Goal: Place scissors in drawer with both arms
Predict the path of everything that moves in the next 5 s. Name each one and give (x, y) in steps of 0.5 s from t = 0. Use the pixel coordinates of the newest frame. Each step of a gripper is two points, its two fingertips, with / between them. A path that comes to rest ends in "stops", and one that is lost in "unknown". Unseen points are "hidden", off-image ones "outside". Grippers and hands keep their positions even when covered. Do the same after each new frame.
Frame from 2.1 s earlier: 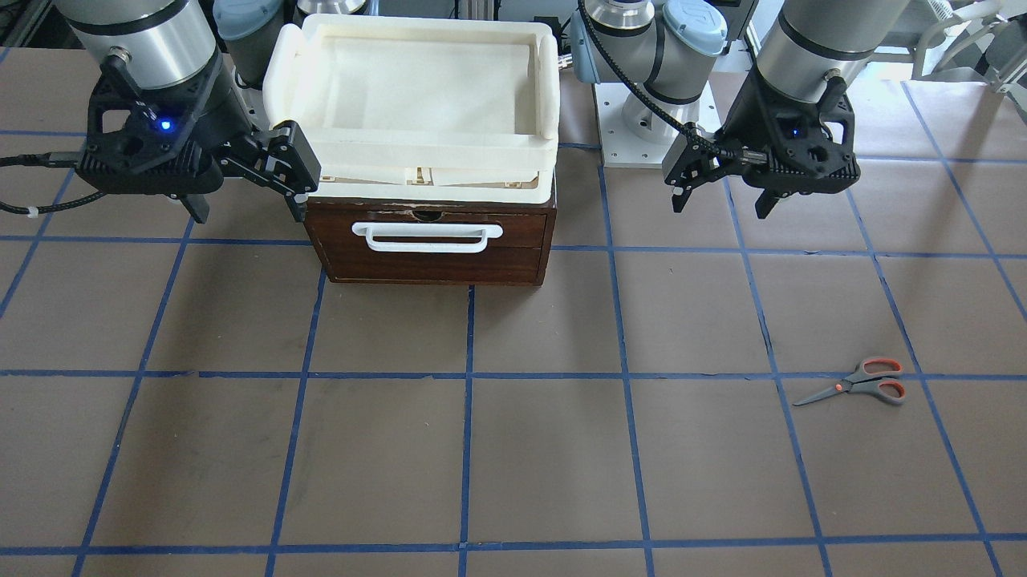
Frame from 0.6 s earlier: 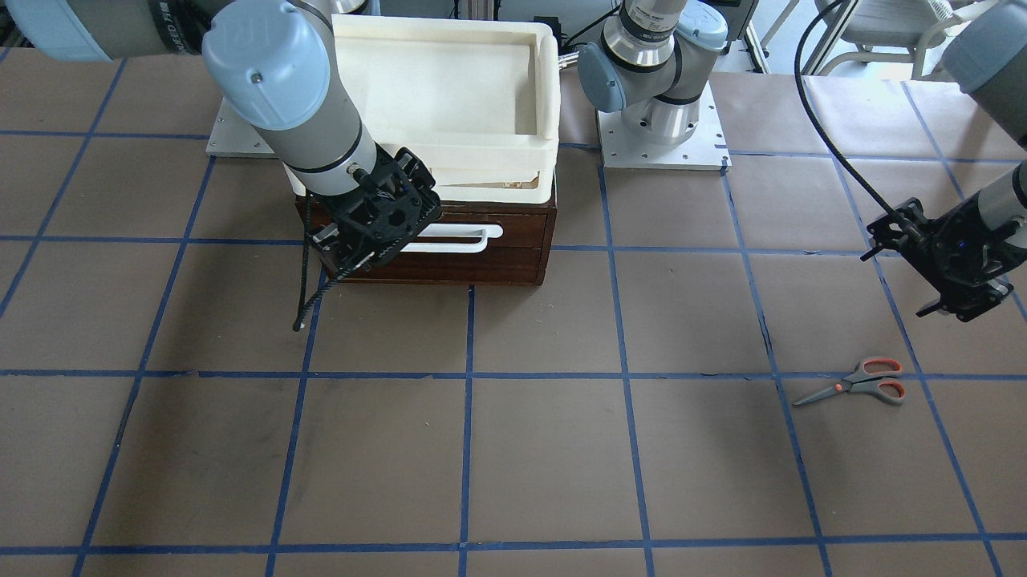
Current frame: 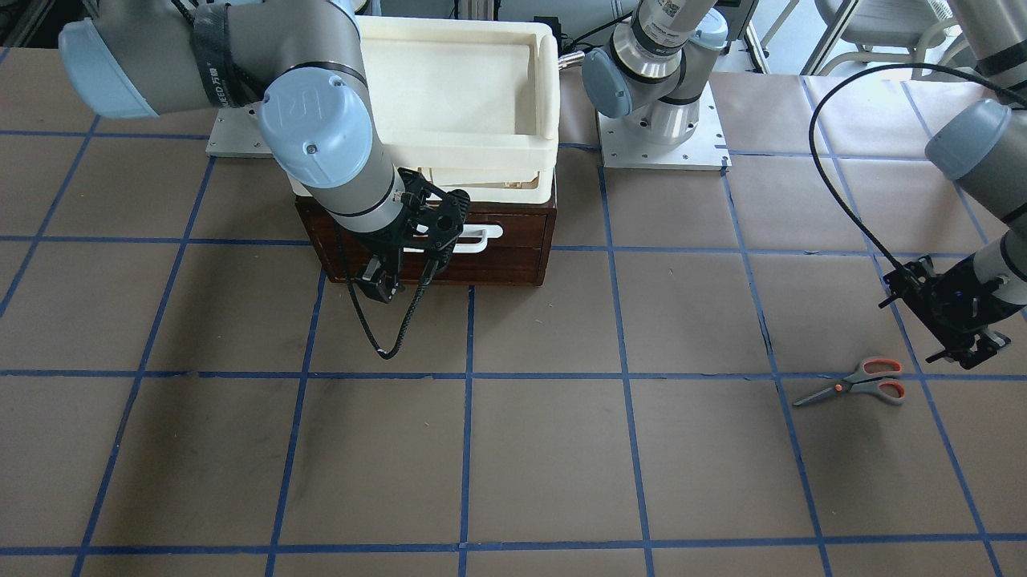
wooden drawer with white handle: (430, 228) (430, 228) (430, 228) (430, 228) (430, 228) (430, 229) (429, 234) (428, 240) (427, 247) (427, 257) (428, 271)
robot's left gripper: (921, 369)/(882, 323) (904, 399)/(874, 352) (881, 416)/(859, 366) (866, 416)/(848, 366) (862, 412)/(844, 363) (855, 407)/(838, 359) (857, 409)/(840, 363) (857, 406)/(842, 367) (856, 399)/(846, 372) (859, 394)/(851, 376) (865, 393)/(858, 375)
robot's right gripper: (421, 230)/(405, 291) (442, 243)/(439, 304) (434, 242)/(435, 301) (427, 240)/(428, 299) (424, 238)/(426, 296) (425, 246)/(426, 293) (424, 262)/(425, 293) (422, 281)/(423, 312) (422, 294)/(423, 326) (423, 319)/(424, 353) (421, 346)/(421, 382)

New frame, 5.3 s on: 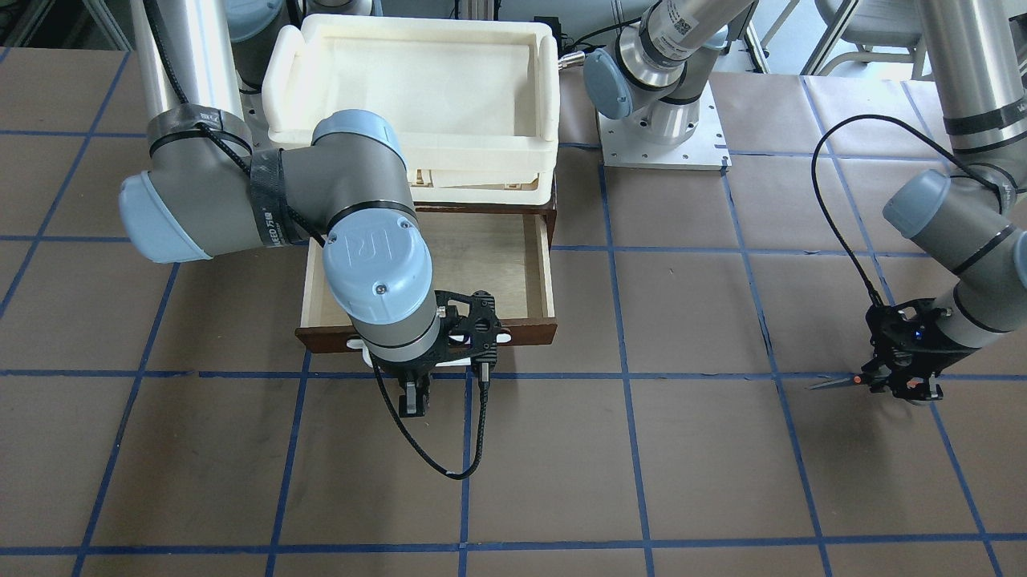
orange and grey scissors: (878, 378) (868, 361) (857, 344) (826, 321) (752, 295) (644, 270) (575, 265) (522, 267) (479, 270) (473, 274) (468, 277)
robot's left gripper: (871, 390)/(863, 372) (867, 376)/(860, 357) (863, 358)/(856, 337) (817, 333)/(812, 312) (741, 306)/(737, 284) (626, 282)/(623, 261) (538, 266)/(535, 246) (491, 273)/(487, 254) (464, 280)/(460, 261) (452, 278)/(449, 260) (452, 280)/(449, 262)
robot's right gripper: (421, 359)/(420, 395) (424, 378)/(423, 414) (416, 385)/(414, 425) (372, 362)/(359, 435) (281, 272)/(228, 342) (254, 194)/(168, 234) (263, 181)/(171, 189) (252, 183)/(161, 180) stops

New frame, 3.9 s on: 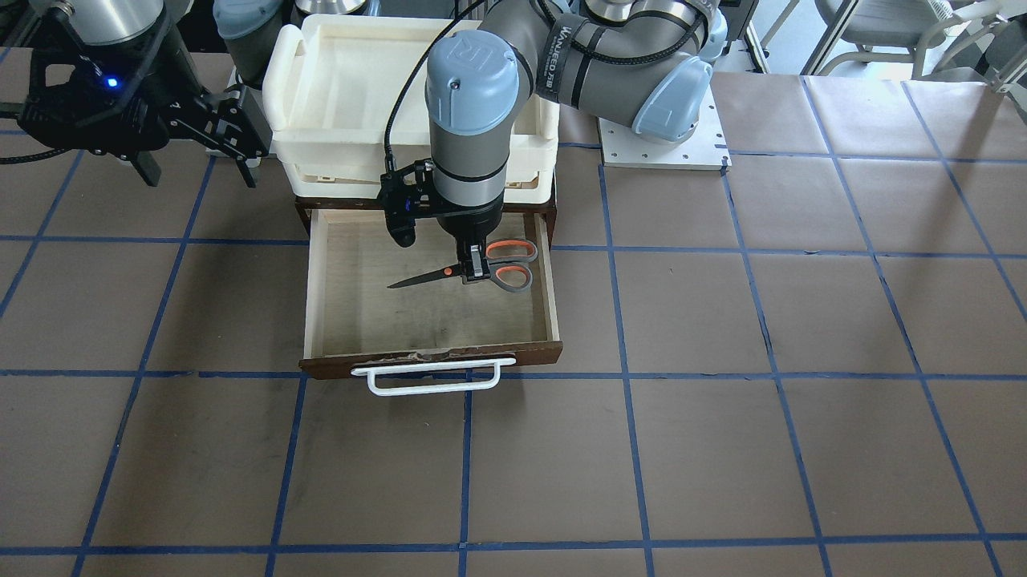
orange and grey scissors: (480, 269) (475, 273) (469, 277) (464, 280) stops
robot's left gripper: (469, 279)/(465, 260) (452, 277)/(449, 259) (452, 280)/(449, 261) (452, 282)/(448, 261) (451, 289)/(444, 240) (473, 295)/(460, 242) (600, 309)/(559, 257) (715, 287)/(649, 248) (735, 228)/(657, 213) (731, 205)/(654, 199) (730, 202)/(653, 198)

